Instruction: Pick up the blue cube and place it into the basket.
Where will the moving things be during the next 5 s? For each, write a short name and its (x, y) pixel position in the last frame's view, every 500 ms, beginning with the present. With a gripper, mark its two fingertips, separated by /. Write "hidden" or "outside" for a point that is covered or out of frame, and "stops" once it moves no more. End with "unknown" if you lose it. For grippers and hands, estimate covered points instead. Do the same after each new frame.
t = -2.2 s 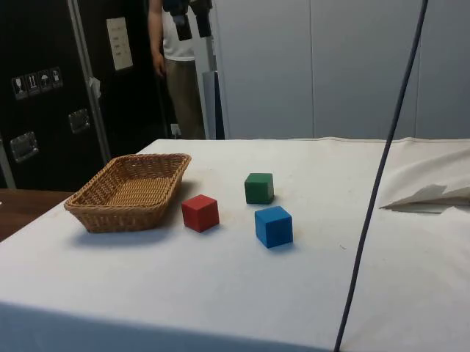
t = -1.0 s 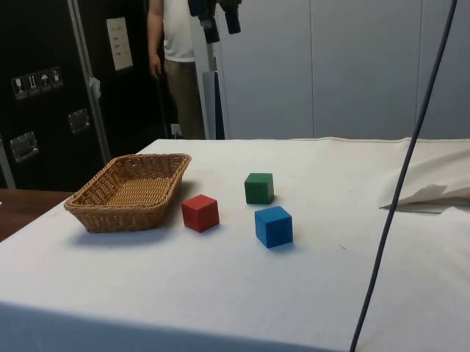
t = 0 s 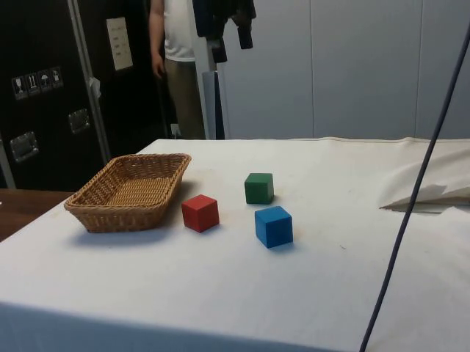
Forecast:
black robot gripper: (221, 62)/(247, 48) (223, 80)/(251, 66) (226, 100)/(255, 85) (233, 123)/(265, 108) (240, 148)/(275, 133) (246, 173)/(283, 158) (251, 198)/(292, 183) (251, 215)/(294, 200) (252, 228)/(295, 213) (254, 234)/(296, 220) (258, 239)/(295, 225)

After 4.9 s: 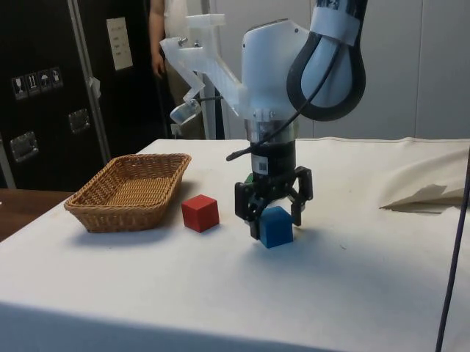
blue cube: (274, 227) (279, 222) (274, 205) (269, 182) (259, 166) (252, 154) (246, 144) (238, 135) (223, 136) (199, 135) (174, 134)
black robot gripper: (256, 238)/(297, 224) (263, 237)/(288, 225) (258, 219)/(284, 209) (252, 195)/(278, 186) (243, 180)/(269, 170) (236, 169)/(262, 159) (229, 159)/(256, 150) (222, 150)/(248, 141) (207, 150)/(233, 141) (184, 149)/(208, 140) (160, 148)/(184, 139)

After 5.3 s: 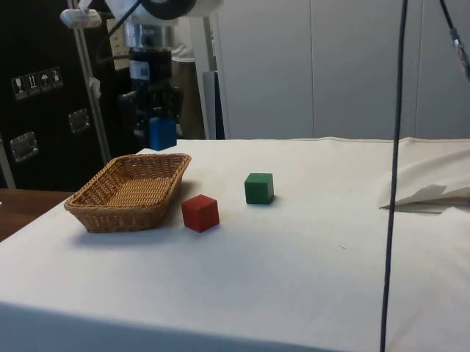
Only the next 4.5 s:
blue cube: (159, 133) (146, 142) (134, 155) (137, 168) (140, 180) (141, 187) stops
black robot gripper: (145, 147)/(169, 138) (132, 155)/(156, 146) (121, 169)/(145, 159) (125, 181)/(147, 171) (128, 193)/(149, 182) (129, 200)/(151, 188) (122, 194)/(150, 180) (117, 180)/(145, 166) (110, 156)/(140, 143) (113, 131)/(143, 120)

